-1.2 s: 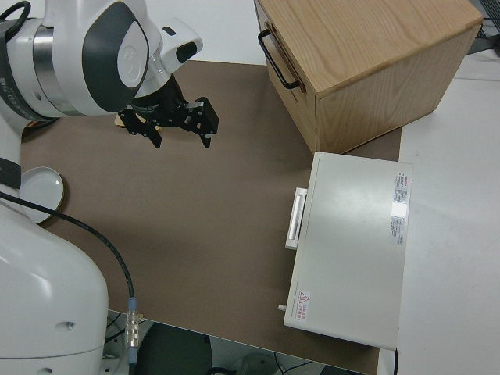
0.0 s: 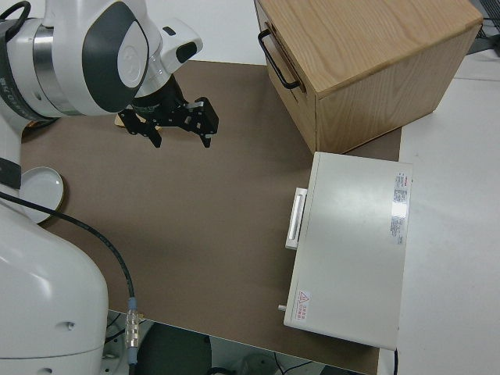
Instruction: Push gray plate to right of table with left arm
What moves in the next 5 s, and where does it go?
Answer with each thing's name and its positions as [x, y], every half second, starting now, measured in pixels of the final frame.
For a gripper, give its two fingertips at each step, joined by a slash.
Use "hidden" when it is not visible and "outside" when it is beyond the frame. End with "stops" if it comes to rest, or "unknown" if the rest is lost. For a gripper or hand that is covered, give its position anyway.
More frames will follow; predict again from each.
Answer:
gray plate: [36, 196] [36, 196] [36, 196] [36, 196] [37, 195] [49, 194] [62, 193] [105, 202] [129, 207] [147, 209] [162, 212]
left gripper: outside outside outside [13, 197]/[13, 201] [15, 196]/[15, 200] [28, 195]/[27, 200] [42, 195]/[41, 199] [83, 209]/[83, 213] [109, 211]/[109, 216] [131, 211]/[130, 216] [143, 208]/[142, 212]

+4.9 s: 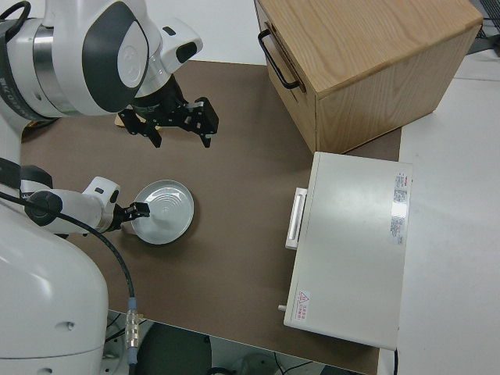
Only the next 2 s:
left gripper: [149, 211]/[148, 216] [104, 186]/[103, 191] [59, 161]/[57, 166] outside outside

